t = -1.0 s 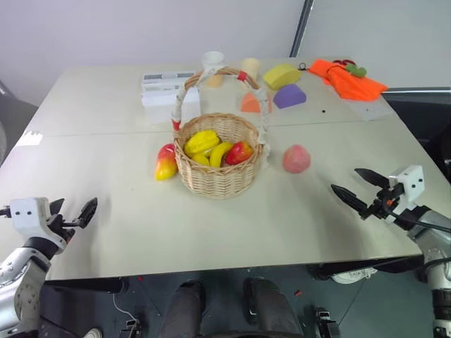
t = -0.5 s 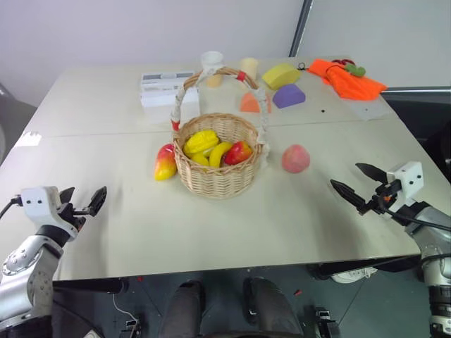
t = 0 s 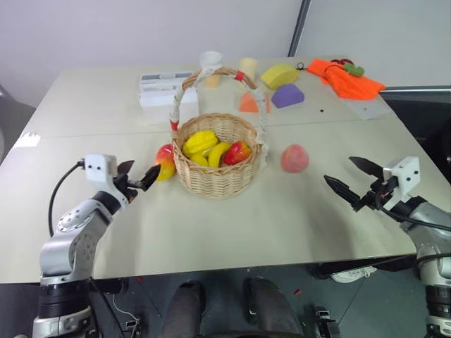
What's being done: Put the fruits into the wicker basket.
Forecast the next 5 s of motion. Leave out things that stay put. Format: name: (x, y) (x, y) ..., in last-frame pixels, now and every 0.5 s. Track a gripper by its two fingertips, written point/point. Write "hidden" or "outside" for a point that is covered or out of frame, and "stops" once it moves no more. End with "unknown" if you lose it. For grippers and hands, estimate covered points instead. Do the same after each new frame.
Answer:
red and yellow mango: (166, 162) (166, 162) (163, 159) (148, 151) (123, 149) (169, 137) (215, 125) (227, 153) stops
pink peach: (296, 159) (296, 159) (296, 159) (296, 159) (296, 159) (296, 159) (296, 159) (296, 159) (297, 158) (302, 164) (276, 161)
left gripper: (135, 161)/(160, 165) (150, 163)/(175, 168) (151, 164)/(173, 166) (137, 159)/(158, 160) (111, 157)/(134, 156) (158, 140)/(177, 148) (205, 124)/(221, 140) (202, 127)/(225, 151) (184, 151)/(203, 176) (178, 150)/(198, 175) (167, 150)/(188, 173)
right gripper: (324, 175)/(349, 158) (309, 171)/(332, 142) (296, 177)/(316, 146) (292, 178)/(311, 148) (287, 177)/(306, 146) (289, 176)/(308, 147) (290, 176)/(311, 147) (285, 168)/(308, 149) (278, 155)/(301, 143) (291, 158)/(304, 149) (278, 146)/(295, 131)

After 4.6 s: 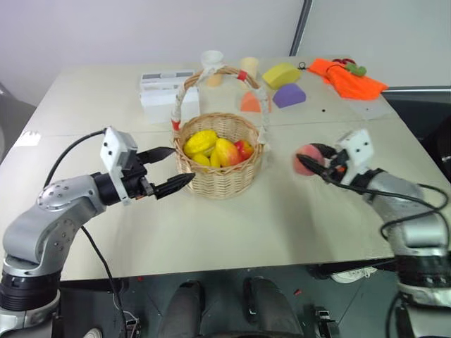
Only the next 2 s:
red and yellow mango: (228, 153) (229, 152) (230, 150) (231, 149) (303, 128)
pink peach: (309, 160) (268, 161) (228, 162) (221, 162) (286, 134)
wicker basket: (219, 144) (219, 144) (219, 144) (221, 143) (296, 118)
yellow starfruit: (202, 142) (202, 142) (202, 142) (203, 142) (276, 116)
red and yellow pepper: (241, 151) (242, 150) (243, 148) (243, 148) (316, 131)
left gripper: (175, 149)/(195, 174) (165, 150)/(186, 172) (154, 151)/(176, 171) (156, 145)/(178, 166) (169, 144)/(190, 165)
right gripper: (296, 154)/(309, 144) (274, 144)/(291, 127) (251, 134)/(273, 110) (255, 122)/(273, 108) (332, 100)/(339, 96)

